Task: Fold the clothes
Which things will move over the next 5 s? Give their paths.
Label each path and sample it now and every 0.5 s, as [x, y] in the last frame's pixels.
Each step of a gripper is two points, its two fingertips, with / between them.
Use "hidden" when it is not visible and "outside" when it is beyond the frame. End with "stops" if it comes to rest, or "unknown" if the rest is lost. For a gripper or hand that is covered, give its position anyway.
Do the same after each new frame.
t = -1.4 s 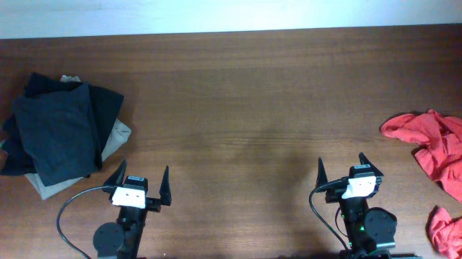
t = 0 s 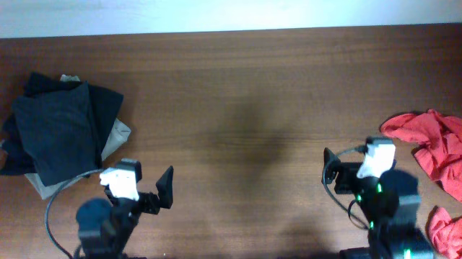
red soccer T-shirt: [443, 160] [443, 160] [412, 136] [375, 128] [338, 127] [302, 126] [258, 128] [244, 120] [232, 109] stops
robot's left gripper: [134, 163]/[171, 168] [135, 155]/[171, 157] [135, 154]/[171, 157] [135, 152]/[171, 154] [140, 150]/[175, 154] [140, 146]/[174, 150] [159, 152]/[190, 155] [210, 191]/[212, 191] [174, 102]/[205, 101] [242, 97]/[258, 110] [249, 115]/[249, 115]
robot's right gripper: [326, 149]/[364, 150] [372, 126]/[405, 140] [379, 95]/[380, 95] [364, 80]/[397, 93] [362, 144]/[393, 156] [283, 153]/[284, 153] [292, 110]/[315, 107] [338, 115]/[361, 118] [339, 115]/[356, 118] stops

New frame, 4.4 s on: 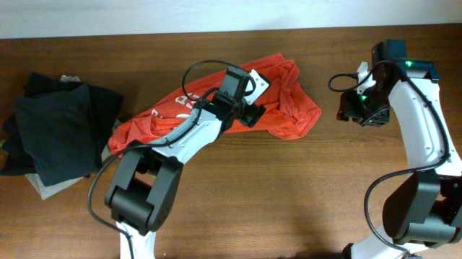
red soccer T-shirt: [230, 107] [230, 107] [231, 107] [225, 119] [233, 115] [242, 109] [228, 125] [224, 128] [256, 99] [258, 126] [265, 72]
robot's left gripper: [244, 91]/[263, 108] [249, 114]/[249, 114] [205, 126]/[205, 126] [163, 157]/[163, 157] [157, 130]/[157, 130] [155, 125]/[155, 125] [126, 143]/[126, 143] [127, 127]/[127, 127] [142, 77]/[142, 77] [94, 83]/[94, 83] outside
robot's right gripper: [338, 117]/[357, 121] [338, 117]/[357, 121] [328, 120]/[346, 123] [273, 120]/[294, 117] [321, 65]/[324, 65] [312, 104]/[337, 108] [272, 107]/[292, 113] [289, 101]/[289, 101] [389, 60]/[389, 60] outside outside

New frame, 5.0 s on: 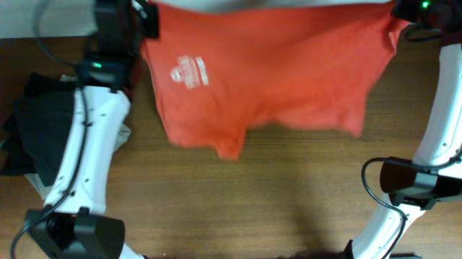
red soccer T-shirt: [265, 72] [269, 80] [275, 127] [275, 133] [275, 133] [275, 133] [275, 121] [274, 117] [273, 117] [270, 117] [261, 140]
robot's left gripper: outside [173, 122]/[173, 122] [175, 188]/[193, 191] [182, 194]/[203, 194] [193, 200]/[208, 198] [195, 204]/[204, 201] [181, 143]/[181, 143] [169, 122]/[169, 122] [160, 143]/[185, 140] [166, 182]/[180, 180] [135, 202]/[149, 195]
robot's right gripper: outside [391, 107]/[391, 107] [403, 166]/[404, 166] [403, 165]/[404, 165] [403, 165]/[404, 165] [403, 165]/[404, 165] [402, 162]/[402, 162] [382, 118]/[382, 118] [379, 118]/[393, 122] [368, 146]/[377, 149] [363, 181]/[367, 182]

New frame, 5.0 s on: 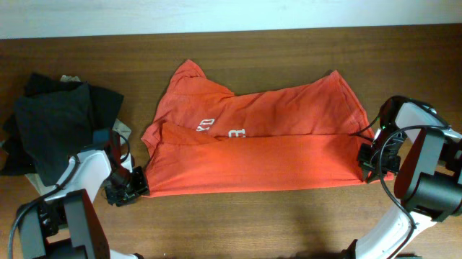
red soccer T-shirt: [261, 140] [261, 141] [261, 141] [261, 141] [261, 141] [261, 141] [261, 140] [263, 141] [265, 152] [268, 157] [271, 160]
robot's left gripper: [135, 202]/[149, 195] [129, 135]/[160, 130] [159, 71]/[185, 68] [189, 77]/[189, 77] [187, 82]/[189, 82] [185, 81]/[191, 80] [177, 73]/[189, 71] [181, 87]/[181, 87] [169, 121]/[169, 121] [159, 148]/[159, 148] [164, 174]/[173, 173]
robot's right gripper: [363, 181]/[367, 182] [363, 123]/[396, 137] [352, 123]/[385, 135] [360, 109]/[382, 115] [325, 76]/[346, 80] [336, 87]/[336, 87] [355, 85]/[355, 85] [362, 98]/[362, 98] [370, 123]/[371, 123] [384, 149]/[384, 149] [383, 161]/[395, 163]

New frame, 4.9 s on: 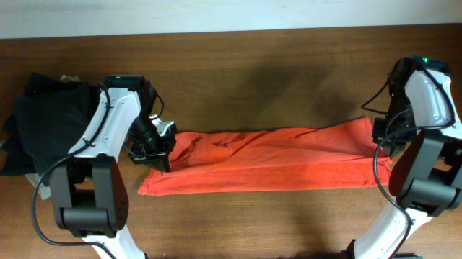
red soccer T-shirt: [271, 160] [271, 159] [271, 159] [264, 151] [252, 140] [250, 138] [250, 138] [250, 138] [250, 138] [248, 137] [213, 138]
robot's left gripper: [169, 173]/[170, 173] [166, 166]/[176, 165] [182, 169]/[192, 168] [177, 156]/[190, 154] [159, 147]/[175, 142] [152, 136]/[171, 131] [152, 137]/[171, 133] stops
robot's right gripper: [387, 159]/[389, 160] [373, 164]/[395, 168] [357, 160]/[382, 170] [352, 152]/[373, 160] [335, 135]/[360, 140] [338, 131]/[365, 129] [343, 141]/[349, 140] [344, 130]/[360, 129] [346, 134]/[356, 134] [345, 119]/[345, 119] [246, 123]/[246, 123]

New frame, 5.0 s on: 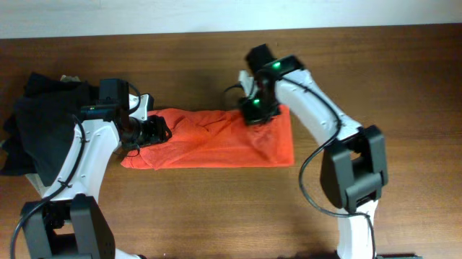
red soccer T-shirt: [213, 138] [212, 137] [212, 137] [212, 137] [212, 137] [212, 137] [210, 137] [200, 137] [214, 139] [222, 140] [222, 140]
robot's left gripper: [152, 140]/[171, 135] [152, 140]/[171, 135] [152, 140]/[171, 135] [152, 140]/[171, 135] [134, 137]/[160, 133] [138, 137]/[162, 137] [151, 139]/[152, 139] [127, 112]/[128, 112] [228, 112]/[229, 112] [226, 114]/[247, 122] [175, 99]/[197, 97]
robot's right gripper: [246, 123]/[246, 123] [235, 131]/[250, 126] [245, 122]/[262, 118] [217, 170]/[227, 164] [266, 132]/[299, 128] [274, 131]/[307, 129] [279, 133]/[312, 129] [306, 120]/[341, 120] [307, 125]/[341, 125] [305, 125]/[338, 126] [226, 128]/[251, 118]

